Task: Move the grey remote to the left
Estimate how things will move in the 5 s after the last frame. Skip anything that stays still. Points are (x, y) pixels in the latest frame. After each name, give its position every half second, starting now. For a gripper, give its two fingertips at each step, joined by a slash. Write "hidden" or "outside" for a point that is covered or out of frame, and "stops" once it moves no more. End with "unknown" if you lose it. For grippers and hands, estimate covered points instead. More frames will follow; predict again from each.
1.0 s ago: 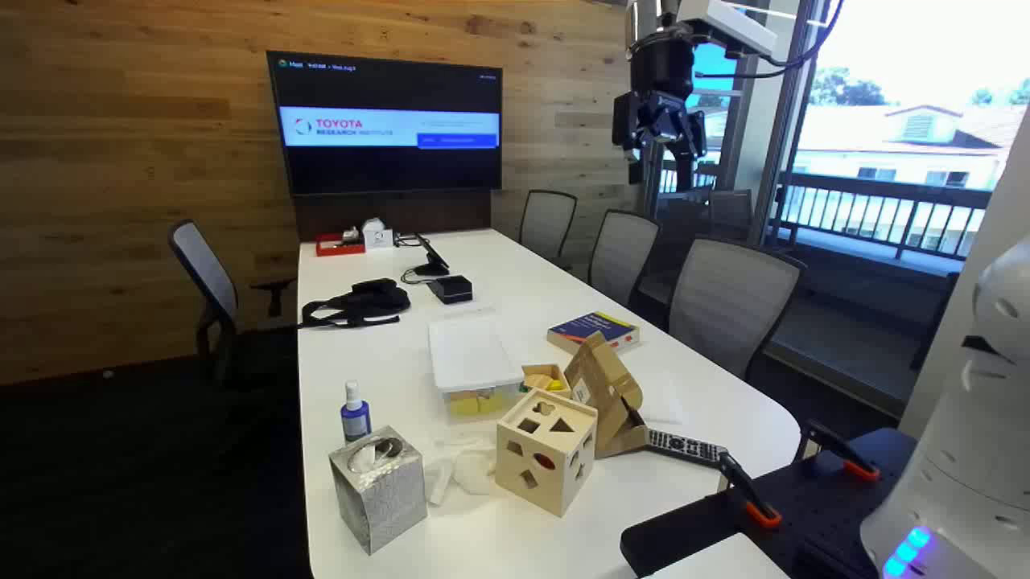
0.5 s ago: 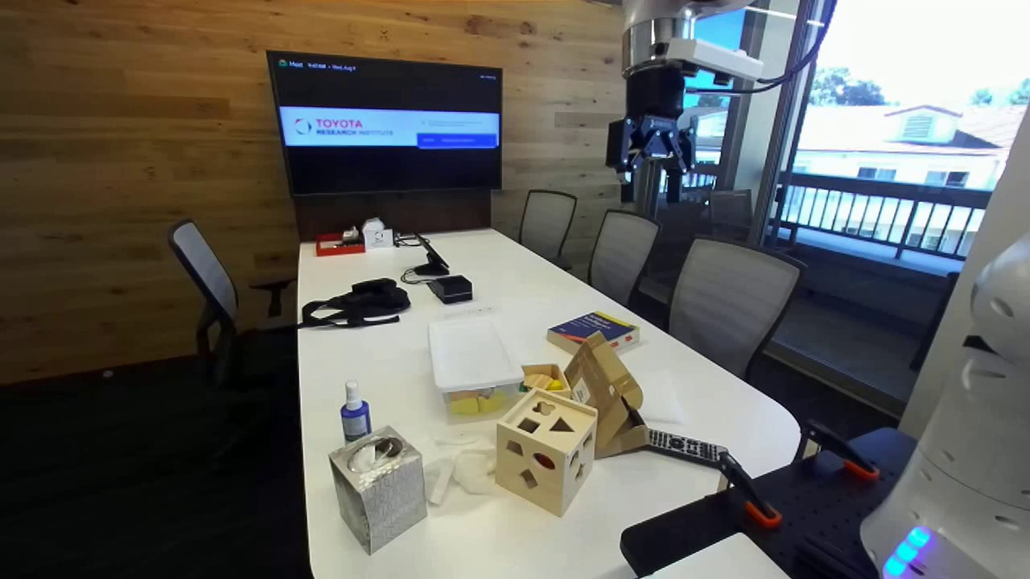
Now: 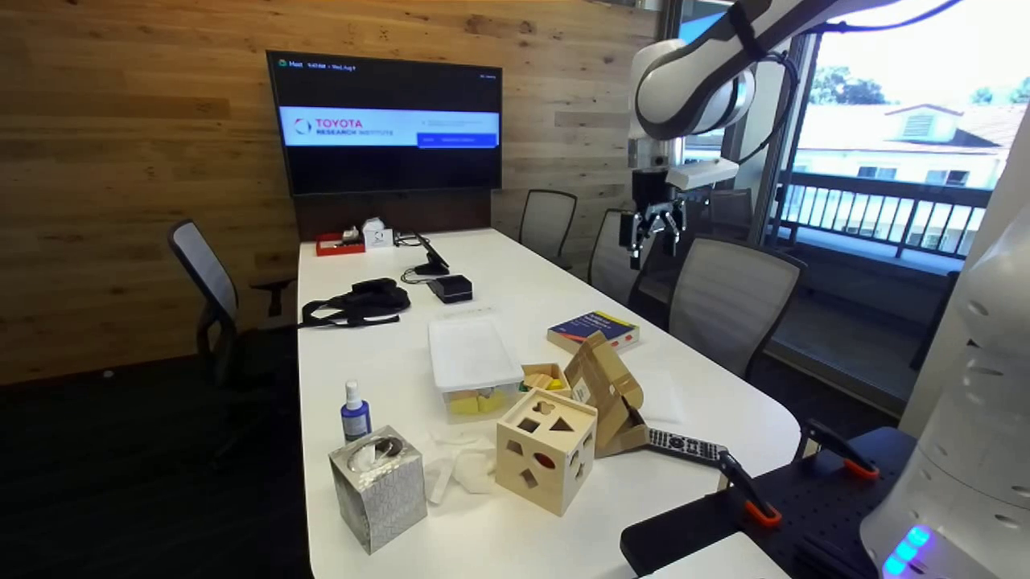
grey remote control: (686, 449) (686, 449) (686, 449) (686, 449) (687, 450) (691, 450) (702, 439) (725, 426) (703, 402) (684, 389) (661, 385)
gripper: (666, 255)/(636, 267) (693, 332)/(668, 345) (704, 399)/(681, 413) (691, 424)/(672, 439) (687, 444)/(667, 458) (682, 453)/(670, 460) (683, 455)/(679, 457) (726, 442)/(721, 443) (698, 413)/(695, 415) (676, 412)/(675, 415) (655, 409)/(656, 412)

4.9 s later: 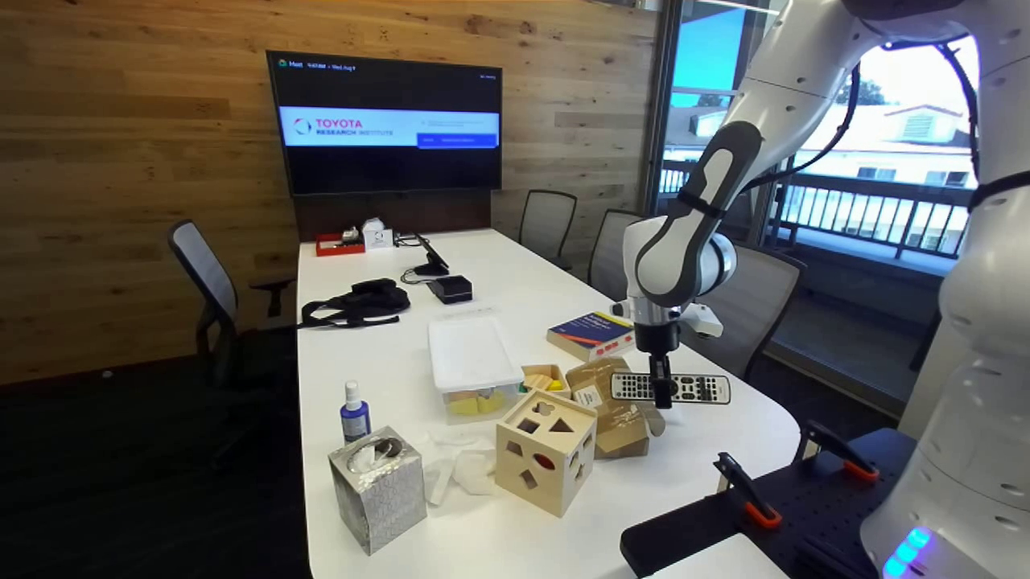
grey remote control: (671, 388) (631, 377) (578, 359) (537, 371) (498, 384) (477, 390) (468, 396) (457, 439) (452, 458) stops
gripper: (663, 411)/(664, 414) (626, 402)/(627, 405) (574, 383)/(576, 386) (536, 392)/(538, 395) (498, 410)/(500, 413) (476, 413)/(477, 416) (467, 421)/(468, 423) (461, 418)/(466, 425) (454, 401)/(461, 412) (480, 374)/(474, 387) (518, 347)/(501, 355)

